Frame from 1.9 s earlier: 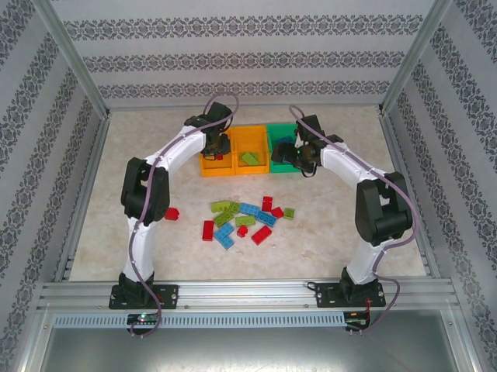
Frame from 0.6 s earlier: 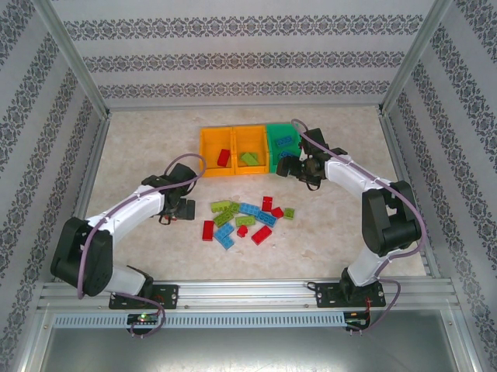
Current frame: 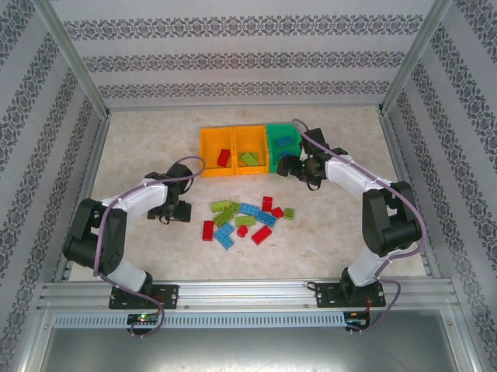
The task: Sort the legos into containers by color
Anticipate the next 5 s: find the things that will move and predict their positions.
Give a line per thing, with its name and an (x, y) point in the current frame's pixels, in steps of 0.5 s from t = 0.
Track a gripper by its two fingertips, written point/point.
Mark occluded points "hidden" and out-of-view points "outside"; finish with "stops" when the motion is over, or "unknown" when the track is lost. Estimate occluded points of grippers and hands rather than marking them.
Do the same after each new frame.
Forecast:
red sloped brick: (172, 214) (172, 214) (175, 210) hidden (214, 152) (212, 158) (212, 158) (212, 158) (211, 162) stops
red rectangular brick: (267, 204) (267, 204) (267, 204) (267, 204) (267, 204) (267, 204) (262, 195) (233, 158) (216, 149) (208, 148) (208, 148)
robot's left gripper: (158, 216)/(181, 219) (164, 216)/(179, 217) (170, 212)/(181, 213) (200, 155)/(210, 154) (206, 153)/(221, 150) (202, 153)/(226, 147) (187, 167)/(213, 162) (179, 188)/(205, 185) (178, 199)/(204, 197) (193, 203)/(217, 206) (195, 195)/(216, 207)
robot's right gripper: (282, 171)/(303, 178) (284, 171)/(305, 178) (290, 171)/(311, 178) (284, 186)/(306, 190) (263, 195)/(284, 197) (260, 201)/(277, 202) (262, 198)/(270, 198) (232, 152)/(239, 154) (213, 141)/(222, 146) (211, 139)/(225, 146) (244, 141)/(258, 148)

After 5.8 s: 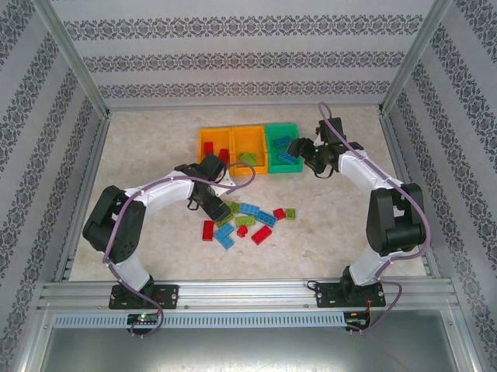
robot's left gripper: (209, 198)/(222, 214) (214, 203)/(223, 214) (214, 202)/(219, 207) (217, 198)/(224, 203) (213, 204)/(222, 210) (216, 201)/(228, 209) (217, 200)/(228, 207) (216, 200)/(226, 206) (219, 200)/(225, 204) (230, 165)/(236, 168) (243, 152)/(249, 153)
robot's right gripper: (291, 152)/(305, 163) (294, 153)/(308, 164) (297, 155)/(311, 166) (297, 159)/(311, 170) (297, 158)/(312, 170) (297, 160)/(312, 172) (298, 160)/(313, 171) (299, 159)/(314, 171) (300, 163)/(315, 175) (301, 172)/(316, 183) (283, 197)/(301, 204)

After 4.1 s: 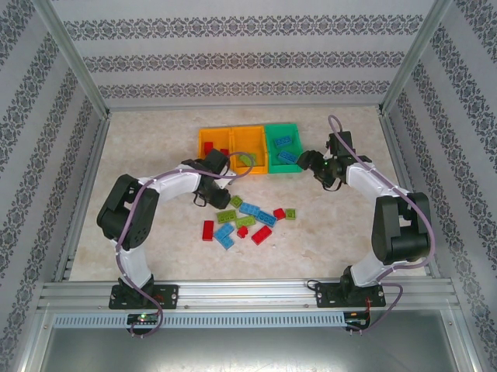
small green brick: (290, 214) (290, 214) (290, 214) (290, 214) (290, 214) hidden hidden hidden (241, 147) stops
long red brick: (208, 230) (208, 230) (208, 230) (208, 230) (208, 230) (208, 230) (208, 230) (208, 230) (208, 230) (208, 231) (210, 203)
robot's left gripper: (218, 200)/(224, 204) (236, 153)/(242, 156) (242, 151)/(251, 153) (236, 149)/(260, 151) (220, 147)/(246, 149) (193, 162)/(221, 165) (180, 205)/(208, 205) (189, 230)/(214, 228) (197, 233)/(216, 231) (203, 231)/(213, 230) (206, 210)/(214, 210)
robot's right gripper: (301, 164)/(316, 176) (298, 175)/(314, 185) (283, 200)/(302, 206) (285, 212)/(301, 216) (288, 212)/(298, 214) (279, 181)/(287, 183) (251, 148)/(258, 151) (246, 143)/(259, 148) (248, 146)/(264, 152) (261, 164)/(278, 168) (270, 178)/(288, 181)

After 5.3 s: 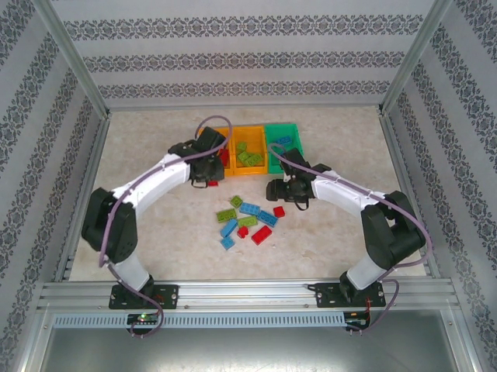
long red brick: (213, 176) (218, 163) (222, 156) stops
small red square brick: (279, 212) (279, 212) (280, 212) (282, 212) hidden hidden (219, 146) stops
robot's left gripper: (209, 175)/(217, 174) (214, 150)/(221, 150) (209, 153)/(226, 151) (207, 152)/(228, 150) (199, 157)/(221, 155) (188, 178)/(212, 178) (186, 193)/(212, 194) (206, 198)/(227, 211) (206, 208)/(223, 225) (208, 209)/(224, 226) (213, 210)/(228, 227)
robot's right gripper: (272, 195)/(290, 197) (272, 208)/(290, 208) (273, 212)/(289, 212) (280, 212)/(290, 213) (272, 199)/(279, 200) (225, 149)/(231, 151) (216, 137)/(226, 143) (213, 137)/(227, 145) (240, 139)/(253, 149) (248, 142)/(261, 152) (255, 141)/(268, 152)

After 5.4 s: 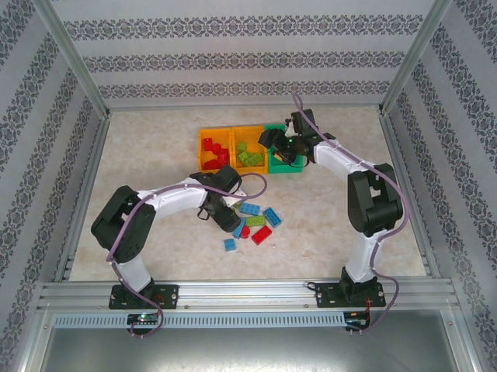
long blue brick: (273, 217) (273, 217) (273, 217) (273, 217) (273, 217) (273, 217) (273, 217) hidden hidden hidden (280, 150)
robot's left gripper: (218, 209)/(232, 226) (219, 210)/(232, 225) (221, 215)/(227, 221) (220, 205)/(226, 211) (240, 157)/(247, 160) (243, 150)/(254, 150) (238, 152)/(261, 150) (229, 157)/(252, 156) (221, 169)/(244, 170) (219, 185)/(243, 188) (223, 198)/(246, 207)
robot's right gripper: (260, 143)/(273, 154) (266, 144)/(279, 155) (270, 145)/(282, 156) (279, 160)/(293, 170) (278, 194)/(295, 197) (269, 214)/(288, 212) (269, 225)/(285, 220) (274, 221)/(282, 218) (290, 184)/(297, 185) (285, 149)/(292, 151) (277, 144)/(293, 150)

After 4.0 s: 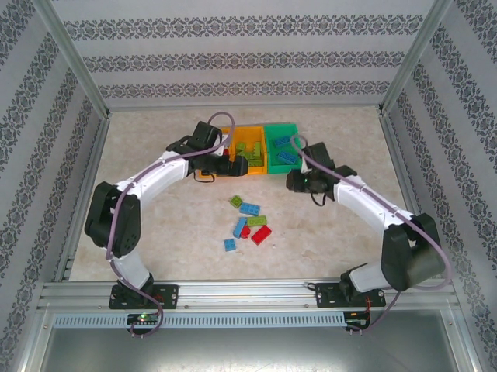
robot's left gripper: (221, 170)/(244, 170) (219, 185)/(243, 189) (223, 198)/(246, 207) (225, 215)/(246, 226) (227, 218)/(246, 228) (232, 218)/(248, 225) (235, 219)/(252, 227) (234, 218)/(252, 226) (228, 216)/(248, 225) (224, 223)/(242, 231) (227, 225)/(242, 232)
robot's right gripper: (290, 183)/(297, 184) (285, 148)/(292, 151) (276, 144)/(293, 150) (277, 156)/(295, 162) (278, 161)/(295, 167) (279, 165)/(296, 171) stops

